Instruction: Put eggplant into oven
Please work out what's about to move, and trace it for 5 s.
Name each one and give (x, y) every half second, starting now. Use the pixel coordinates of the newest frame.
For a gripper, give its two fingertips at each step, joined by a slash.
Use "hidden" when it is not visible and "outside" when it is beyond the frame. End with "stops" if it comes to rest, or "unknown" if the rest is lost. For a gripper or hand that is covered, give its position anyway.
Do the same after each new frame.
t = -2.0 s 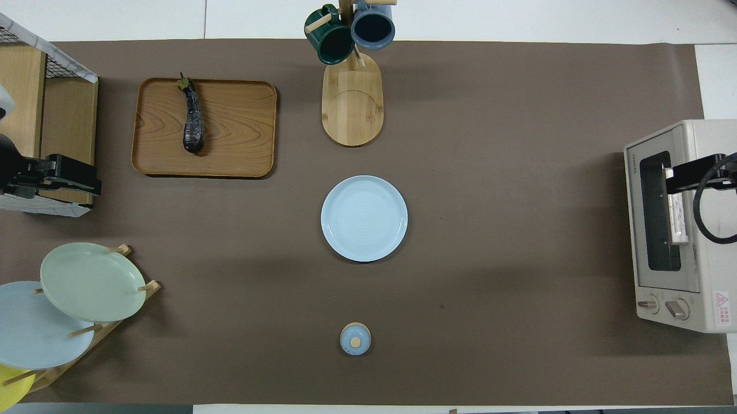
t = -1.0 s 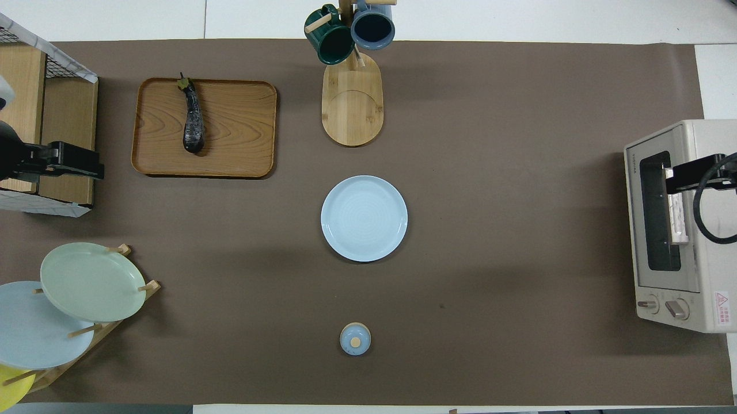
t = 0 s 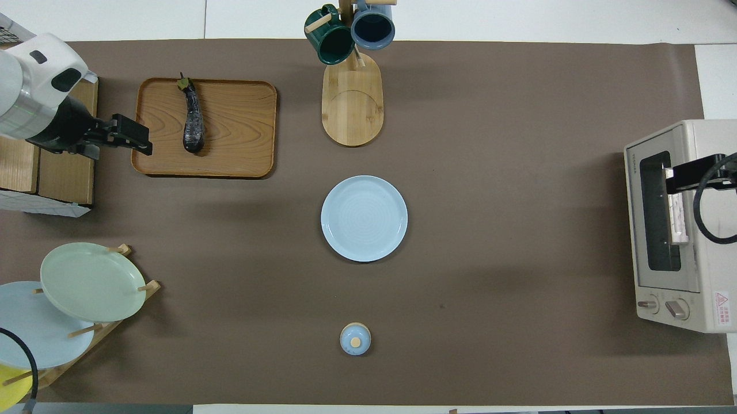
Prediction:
dark purple eggplant: (192, 116) (192, 116) (192, 116) (192, 116) (192, 116) (194, 116) (189, 114) (187, 120) (224, 154) (292, 195) (340, 206)
oven door with glass window: (662, 209) (662, 209) (662, 209) (662, 209) (662, 209) (662, 209) (662, 209) (658, 209) (643, 210) (619, 212) (611, 213)
left gripper: (150, 154)/(152, 144) (189, 140)/(193, 128) (208, 130)/(214, 117) (207, 132)/(219, 121) (193, 134)/(216, 126) (189, 130)/(209, 125) (185, 128)/(205, 124) (183, 136)/(203, 131) (222, 175)/(245, 169) (292, 218)/(318, 213) (341, 234)/(367, 230)
right gripper: (666, 181)/(668, 192) (665, 181)/(668, 192) (661, 182)/(663, 193) (664, 184)/(666, 196) (672, 192)/(675, 205) (667, 199)/(673, 211) (665, 199)/(673, 209) (660, 199)/(669, 208) (637, 197)/(646, 207) (601, 197)/(611, 206) (588, 200)/(597, 210)

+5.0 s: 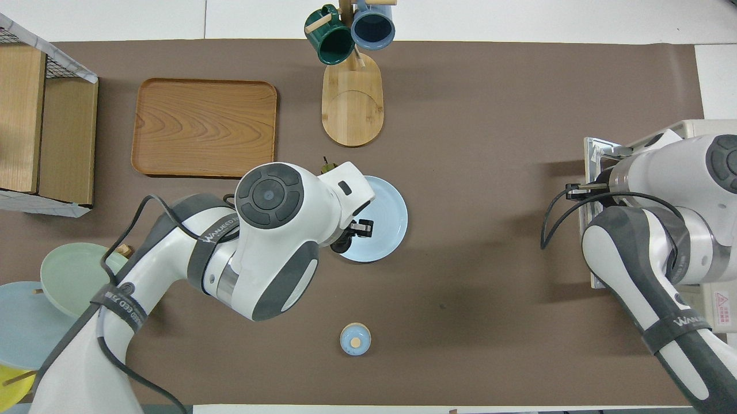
dark purple eggplant: (337, 206) (364, 212) stops
oven door with glass window: (611, 213) (607, 214) (602, 215) (598, 216) stops
left gripper: (339, 233)/(365, 230) (363, 234)/(388, 232) (362, 230)/(386, 228) (337, 209)/(355, 204) (246, 171)/(251, 157) (168, 160)/(172, 150) (134, 175)/(138, 165) (120, 184)/(123, 174) (120, 189)/(123, 178) stops
right gripper: (588, 200)/(598, 209) (578, 204)/(587, 213) (572, 207)/(581, 217) (559, 207)/(568, 217) (503, 188)/(512, 200) (366, 168)/(376, 178) (337, 186)/(351, 193) (324, 199)/(340, 203) (324, 208)/(340, 211) (324, 216)/(339, 218) (326, 219)/(334, 220)

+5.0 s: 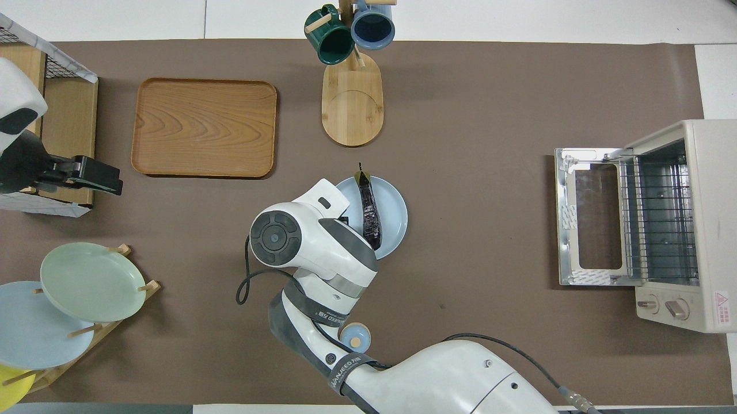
dark purple eggplant: (368, 210) (373, 211) (446, 178) hidden hidden hidden hidden hidden hidden hidden (662, 213)
light blue plate: (364, 219) (367, 218) (441, 187) (521, 191) (587, 214) (616, 225) hidden hidden hidden hidden (658, 214)
right gripper: (326, 219)/(334, 220) (330, 219)/(337, 220) (401, 189)/(408, 190) (480, 191)/(487, 192) (546, 213)/(553, 214) (581, 223)/(588, 224) (610, 215)/(617, 216) (618, 214)/(626, 215) (617, 211)/(629, 214) (602, 196)/(616, 201) (549, 201)/(561, 208)

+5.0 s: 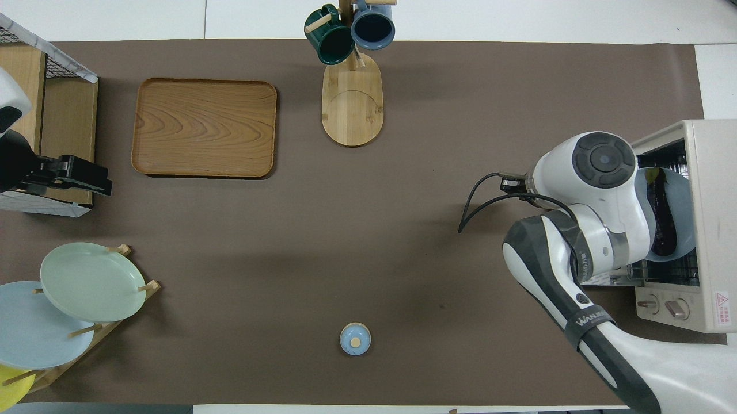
light blue plate: (658, 214) (658, 214) (658, 214) (662, 213) hidden hidden (693, 213) stops
oven door with glass window: (597, 216) (597, 216) (597, 216) (602, 215) (629, 211) (650, 209) (660, 209) stops
right gripper: (549, 200)/(561, 207) (550, 211)/(560, 216) (556, 214)/(566, 220) (563, 212)/(574, 218) (614, 201)/(623, 209) (649, 189)/(655, 200) (657, 181)/(662, 192) (644, 171)/(648, 182) (657, 165)/(660, 177) (684, 176)/(685, 188) (694, 183)/(695, 196)

